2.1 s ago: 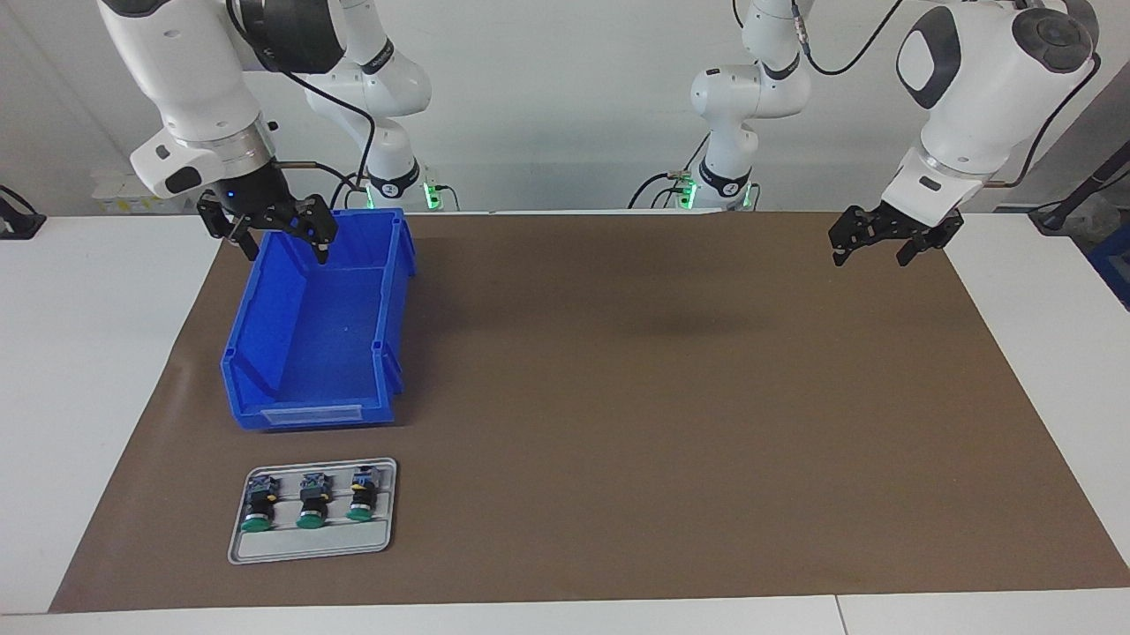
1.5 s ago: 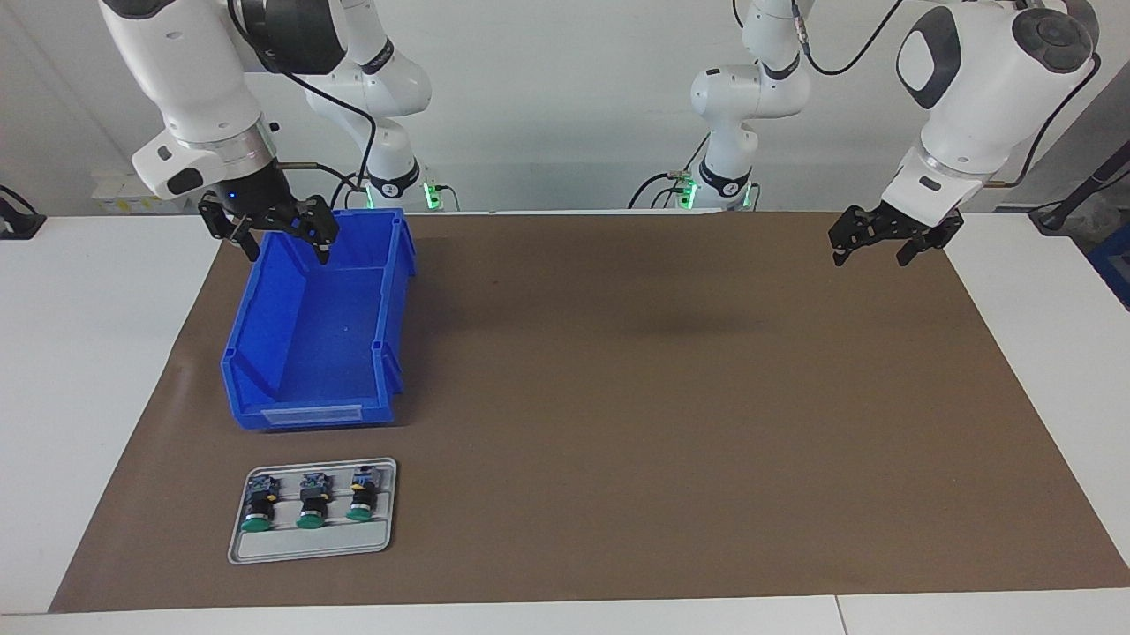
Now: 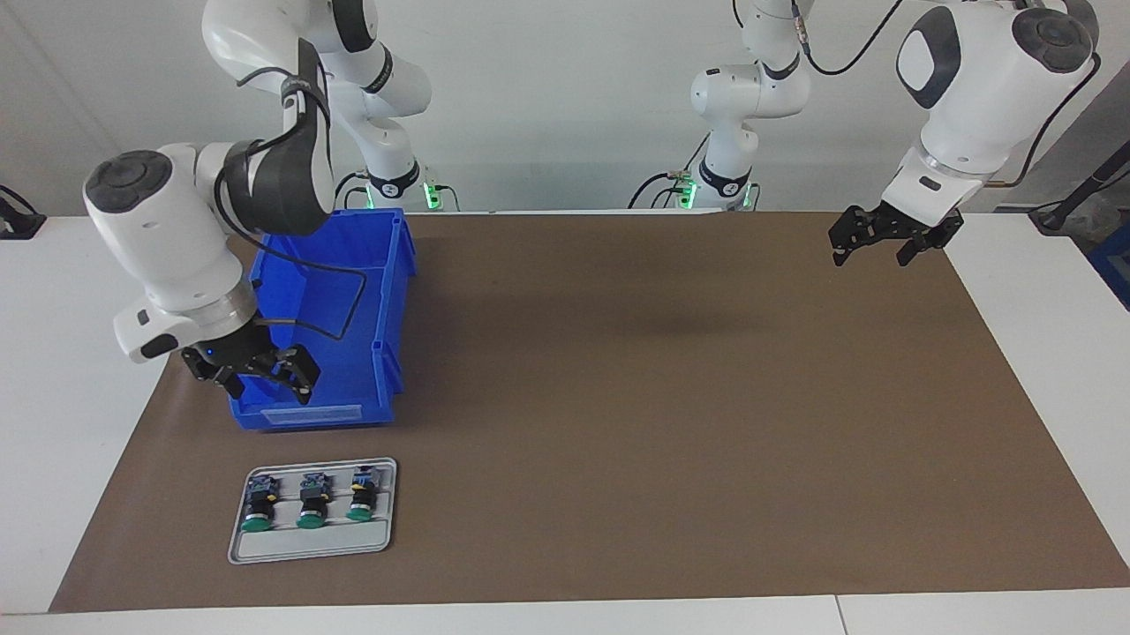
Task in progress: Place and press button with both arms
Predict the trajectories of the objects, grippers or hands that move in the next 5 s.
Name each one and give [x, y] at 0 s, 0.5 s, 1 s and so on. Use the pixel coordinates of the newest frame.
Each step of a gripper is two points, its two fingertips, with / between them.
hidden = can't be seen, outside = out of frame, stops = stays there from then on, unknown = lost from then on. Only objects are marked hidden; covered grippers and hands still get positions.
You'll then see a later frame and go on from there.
green-capped push button: [313, 501] [313, 501] [313, 501] [313, 501] [313, 501] [313, 501] [313, 501] [336, 481] [366, 454] [397, 428] [465, 401]
robot's right gripper: [242, 390]/[304, 395] [260, 467]/[320, 469] [270, 506]/[328, 503] [276, 514]/[332, 510] [280, 513]/[331, 509] [288, 511]/[333, 508] [290, 510]/[330, 507] [300, 511]/[321, 510] [285, 498]/[304, 499] [347, 437]/[362, 447] [494, 391]/[502, 406]

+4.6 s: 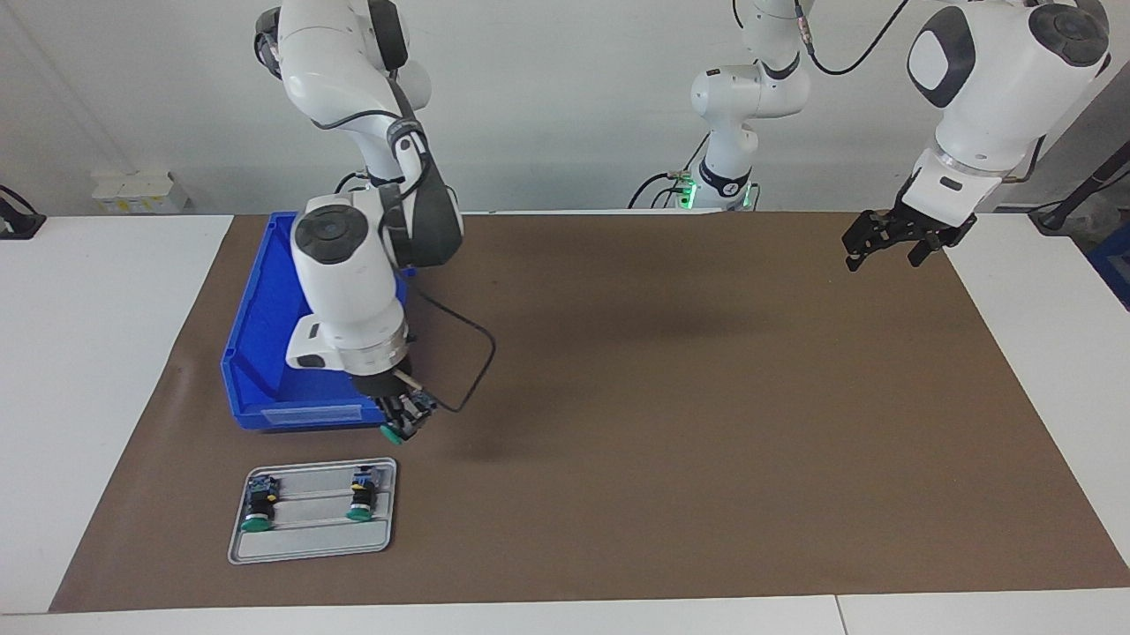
green-capped push button: [406, 420] [489, 393] [572, 366] [622, 350] stops
robot's left gripper: [856, 265]/[914, 260] [856, 265]/[914, 260] [856, 265]/[914, 260] [856, 265]/[914, 260] [853, 265]/[912, 260] [847, 267]/[907, 265] [776, 292]/[835, 311] [672, 326]/[714, 359] [623, 327]/[651, 363] [614, 331]/[636, 368] [609, 339]/[629, 375]
robot's right gripper: [389, 423]/[402, 435] [531, 375]/[537, 390] [600, 346]/[603, 360] [616, 350]/[618, 363] [612, 341]/[614, 366] [605, 330]/[607, 368] [507, 321]/[516, 363] [403, 307]/[426, 346] [314, 296]/[357, 322] [267, 288]/[326, 299] [264, 265]/[325, 271]

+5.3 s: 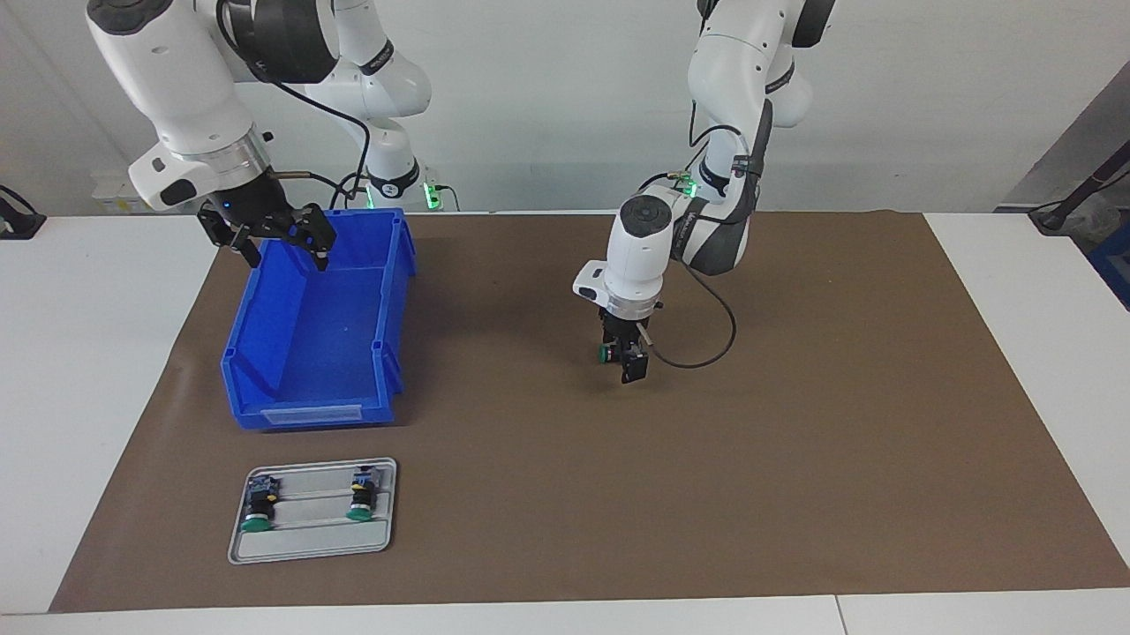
green-capped push button: [620, 353] [620, 353] [620, 355] [621, 360] [622, 365] [631, 371] [645, 379] [660, 388] [687, 382] [739, 363] [751, 341]
robot's left gripper: [607, 344]/[626, 381] [609, 345]/[625, 382] [605, 348]/[619, 380] [606, 361]/[614, 379] [609, 366]/[615, 379] [617, 378]/[626, 390] [631, 387]/[642, 399] [650, 395]/[665, 406] [680, 378]/[697, 391] [734, 359]/[748, 376] [732, 343]/[744, 361]

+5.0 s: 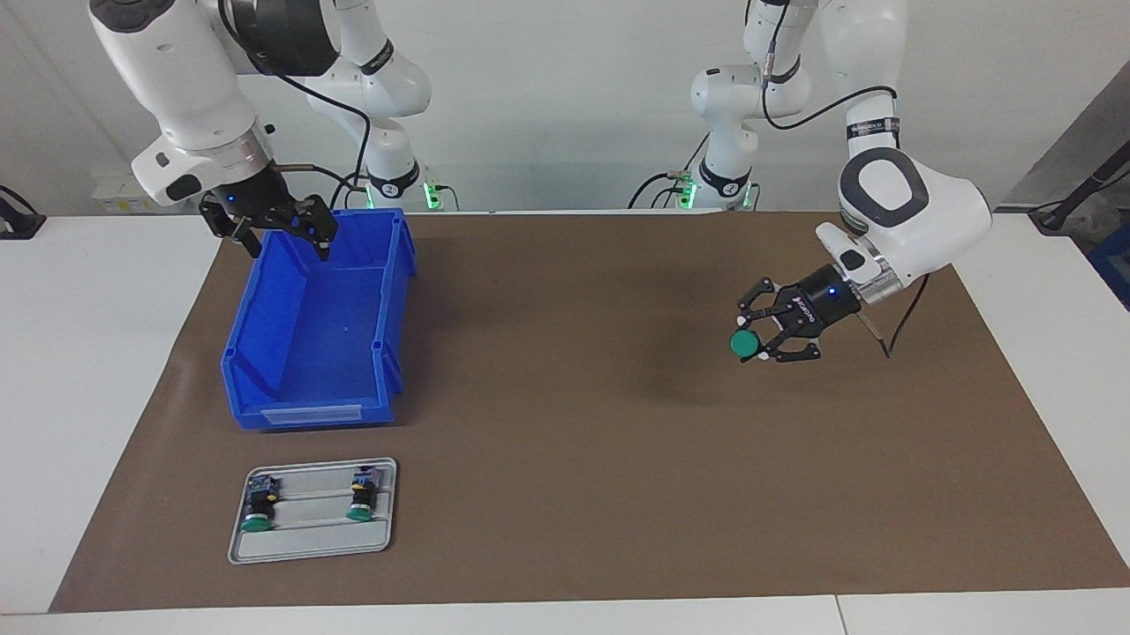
green-capped push button: [750, 340] [738, 333] [718, 327] [697, 327] [676, 327] [667, 325] [660, 323] [648, 322] stops
robot's left gripper: [732, 343]/[744, 361] [722, 336]/[734, 351] [702, 328]/[713, 344] [683, 328]/[695, 342] [661, 332]/[671, 346] [653, 325]/[663, 339] [646, 317]/[654, 331] [638, 317]/[647, 331] [627, 315]/[635, 328] [625, 314]/[632, 328] [624, 313]/[638, 337]

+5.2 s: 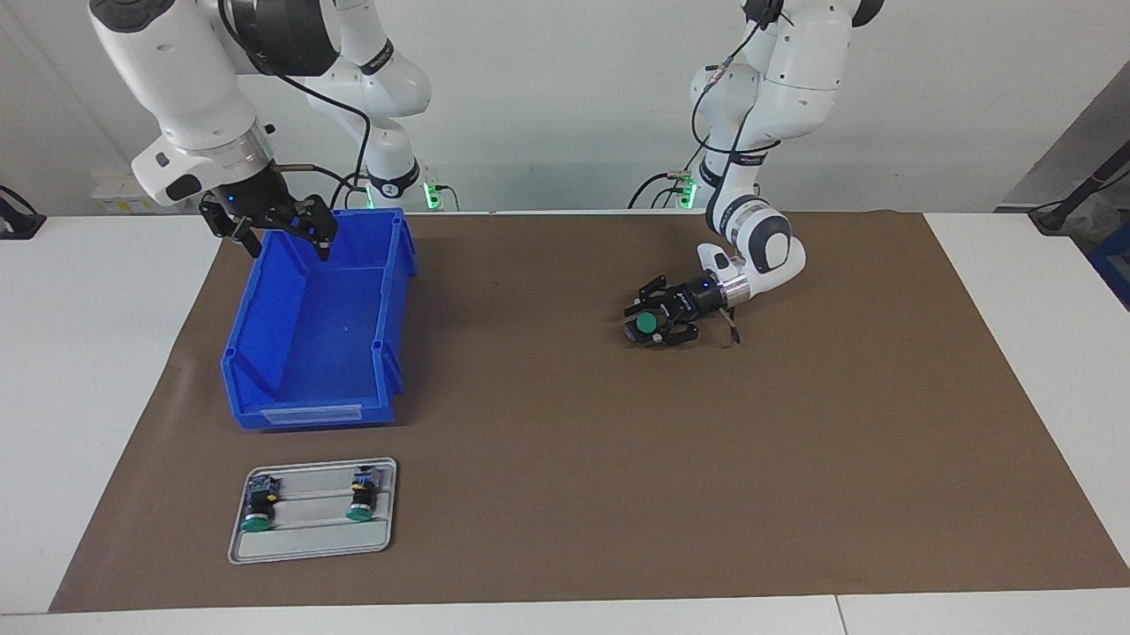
robot's left gripper: [626, 317]/[640, 342] [620, 315]/[636, 344] [621, 313]/[642, 348] [623, 313]/[644, 349] [639, 315]/[660, 351] [684, 318]/[709, 356] [723, 306]/[752, 352] [716, 270]/[752, 314] [636, 274]/[679, 293] [642, 290]/[643, 291] [635, 301]/[636, 301]

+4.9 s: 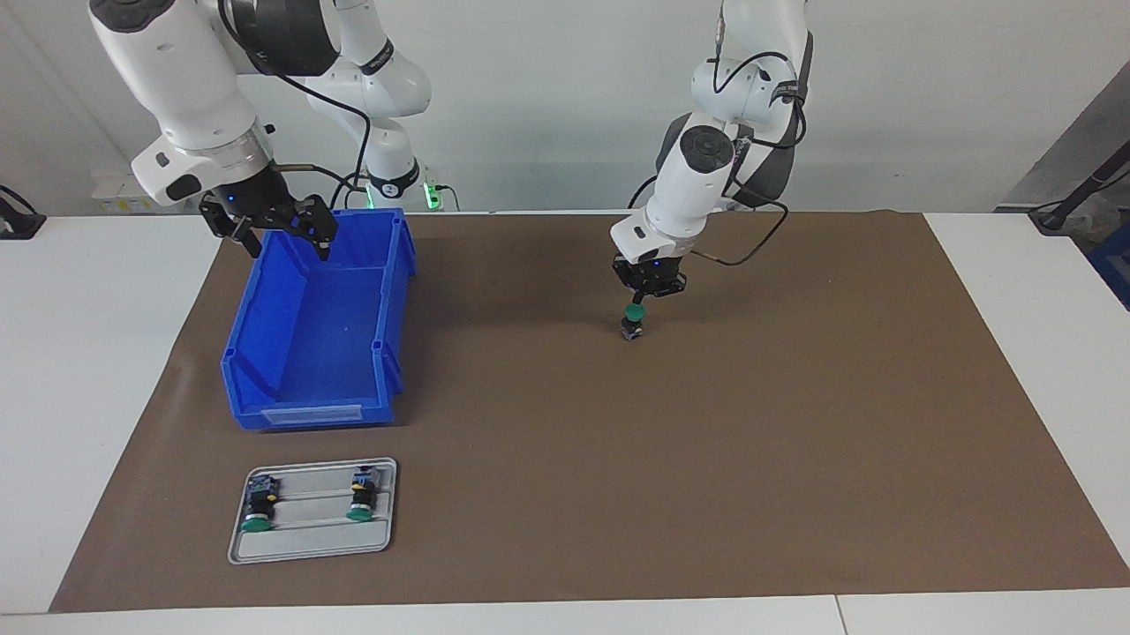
robot's left gripper: [636, 301]/[636, 301] [630, 307]/[630, 307] [629, 306]/[631, 307] [673, 290]/[690, 294] [761, 257]/[788, 260] [793, 257]/[826, 258] [799, 255]/[856, 254] [807, 255]/[864, 253] [820, 255]/[876, 251] stops
robot's right gripper: [260, 252]/[323, 255] [260, 252]/[323, 255] [260, 252]/[323, 255] [260, 252]/[323, 255] [260, 252]/[323, 255] [260, 252]/[323, 255] [260, 252]/[323, 255] [260, 252]/[323, 255] [266, 248]/[330, 251] [362, 242]/[423, 249] [502, 265]/[555, 277]

